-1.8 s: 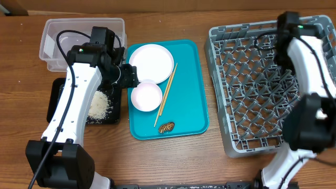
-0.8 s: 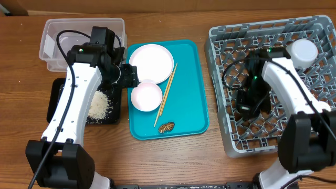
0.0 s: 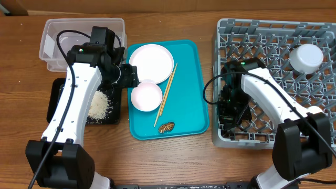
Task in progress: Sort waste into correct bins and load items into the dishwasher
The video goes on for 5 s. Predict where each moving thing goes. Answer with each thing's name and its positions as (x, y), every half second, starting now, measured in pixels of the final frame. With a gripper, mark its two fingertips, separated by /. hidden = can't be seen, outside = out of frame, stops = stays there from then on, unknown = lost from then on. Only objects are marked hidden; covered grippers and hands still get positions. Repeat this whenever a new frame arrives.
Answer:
small pink bowl: (146, 97) (146, 97) (146, 97) (146, 97) (146, 97) (146, 97) (147, 97) (148, 97) (149, 99) (181, 88) (232, 70)
robot's left gripper: (120, 85)/(138, 83) (119, 85)/(138, 83) (119, 86)/(138, 83) (119, 86)/(138, 83) (119, 86)/(138, 83) (103, 94)/(122, 89) (85, 99)/(104, 90) stops
robot's right gripper: (226, 130)/(227, 130) (230, 137)/(232, 137) (231, 139)/(231, 139) (231, 140)/(232, 141) (228, 88)/(235, 89) (177, 76)/(191, 75) (162, 99)/(172, 97) (163, 99)/(167, 98) (164, 98)/(165, 98) (191, 63)/(192, 63) (297, 29)/(297, 29)

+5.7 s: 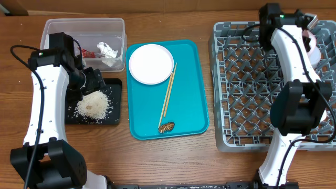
small pink bowl: (304, 43) hidden hidden hidden hidden (269, 53) stops
pale pink plate: (151, 64) (151, 64) (151, 64) (151, 64) (151, 64) (151, 64) (151, 64) (151, 65) (149, 68) (162, 60) (185, 43)
wooden chopstick: (165, 100) (165, 100) (165, 100) (165, 100) (165, 100) (165, 100) (165, 100) (165, 101) (164, 105) stops
robot's left gripper: (84, 98)/(104, 88) (84, 98)/(104, 88) (84, 98)/(104, 88) (84, 98)/(104, 88) (85, 97)/(107, 87) (89, 96)/(110, 87) (92, 95)/(114, 86) stops
robot's right gripper: (310, 50)/(310, 51) (293, 61)/(294, 61) (268, 76)/(278, 79) (270, 54)/(295, 67) (214, 54)/(240, 61) (166, 56)/(188, 56) (167, 63)/(180, 64) (167, 66)/(176, 67) (170, 70)/(172, 71) (173, 69)/(173, 69) (195, 44)/(195, 44)

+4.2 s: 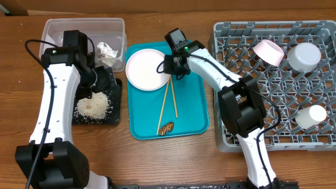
pale pink plate: (148, 69) (171, 53) (195, 37) (217, 20) (255, 51) (302, 30) (289, 34) (270, 50) hidden hidden (261, 60)
robot's left gripper: (92, 95)/(115, 86) (92, 95)/(115, 86) (92, 94)/(115, 86) (92, 95)/(115, 86) (93, 95)/(115, 87) (92, 94)/(115, 86) (92, 94)/(115, 86) (92, 94)/(115, 86) (92, 94)/(115, 86) (92, 94)/(115, 86) (107, 89)/(129, 83)
robot's right gripper: (171, 70)/(171, 70) (176, 60)/(176, 60) (218, 36)/(218, 36) (249, 21)/(249, 21) (288, 61)/(288, 61) outside (324, 38)/(324, 38) (296, 50)/(296, 50) (283, 59)/(284, 59) (260, 63)/(279, 66) (254, 72)/(285, 82)

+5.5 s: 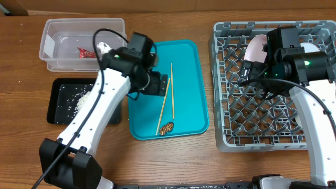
wooden chopstick: (173, 91) (173, 91) (173, 91) (173, 91) (174, 91) (176, 91) (178, 91) (187, 91) (199, 90) (210, 90) (221, 90)
robot's left gripper: (141, 89)/(165, 91) (135, 93)/(159, 94) (107, 94)/(132, 88) (104, 95)/(129, 87) stops
robot's right gripper: (241, 79)/(271, 85) (228, 75)/(256, 80) (185, 90)/(208, 88) (168, 105)/(184, 102) (173, 104)/(183, 103) (177, 104)/(182, 103) (180, 105)/(181, 105) (186, 108)/(186, 108) (222, 83)/(223, 83) (230, 96)/(231, 96) (229, 101)/(229, 101)

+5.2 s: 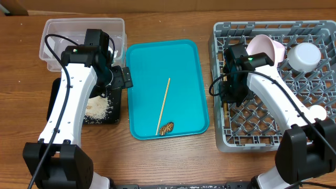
wooden chopstick: (163, 107) (163, 107) (163, 107) (163, 107) (168, 108) (167, 107) (178, 92) (203, 84) (232, 88) (233, 94) hidden
brown food scrap: (166, 129) (166, 129) (166, 129) (166, 129) (166, 129) (171, 128) (173, 127) stops
robot's left gripper: (103, 93)/(129, 85) (103, 93)/(129, 86) (96, 95)/(123, 87) (77, 102)/(102, 89) (77, 102)/(102, 89) (77, 101)/(102, 88) (78, 101)/(103, 88) (86, 98)/(111, 85) (124, 90)/(150, 88) (152, 96)/(177, 104) (154, 102)/(177, 111)
robot's right gripper: (228, 101)/(230, 100) (223, 89)/(234, 89) (177, 80)/(190, 79) (160, 101)/(172, 101) (167, 107)/(173, 107) (168, 106)/(168, 106) (166, 104)/(166, 104) (209, 76)/(209, 76) (234, 89)/(234, 89) (231, 92)/(234, 92) (229, 90)/(235, 90)

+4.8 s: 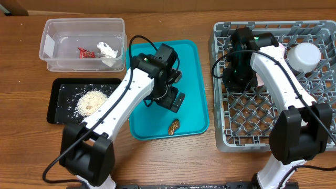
brown food scrap: (174, 127) (174, 127) hidden hidden hidden hidden (165, 123) hidden hidden hidden hidden
robot's left gripper: (155, 99)/(178, 108) (157, 103)/(179, 114) (161, 111)/(181, 125) (160, 118)/(178, 131) (156, 117)/(171, 127) (162, 118)/(172, 125) (167, 123)/(168, 123) (148, 105)/(149, 105) (94, 96)/(95, 95) (91, 103)/(91, 103) (89, 104)/(92, 103)
robot's right gripper: (230, 91)/(235, 91) (235, 82)/(241, 83) (257, 76)/(271, 81) stops

